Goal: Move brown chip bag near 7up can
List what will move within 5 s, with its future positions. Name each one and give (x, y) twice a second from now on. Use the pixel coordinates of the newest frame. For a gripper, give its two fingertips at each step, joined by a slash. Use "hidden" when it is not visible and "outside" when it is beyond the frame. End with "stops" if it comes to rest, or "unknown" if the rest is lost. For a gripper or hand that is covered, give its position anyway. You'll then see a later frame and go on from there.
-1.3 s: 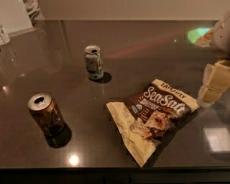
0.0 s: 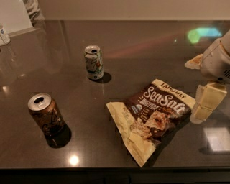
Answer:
brown chip bag: (151, 118) (151, 118) (151, 118) (151, 118) (151, 118) (154, 115) (159, 107) (156, 101) (149, 95) (141, 89) (132, 83)
robot gripper: (185, 65)/(195, 122) (179, 75)/(190, 128) (175, 80)/(187, 133) (174, 85)/(183, 132) (171, 91)/(178, 126) (172, 94)/(177, 117) (174, 93)/(179, 103) (171, 85)/(175, 95) (163, 79)/(168, 88) (155, 73)/(160, 81) (146, 68)/(150, 75)

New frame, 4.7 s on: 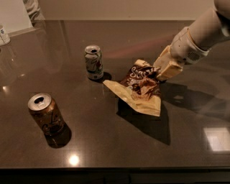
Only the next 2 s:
brown chip bag: (138, 86) (129, 82) (121, 80) (118, 78) (115, 77)
robot gripper: (152, 71)/(157, 79) (142, 66)/(147, 74) (134, 65)/(139, 72) (131, 64)/(136, 70) (128, 62)/(133, 69)

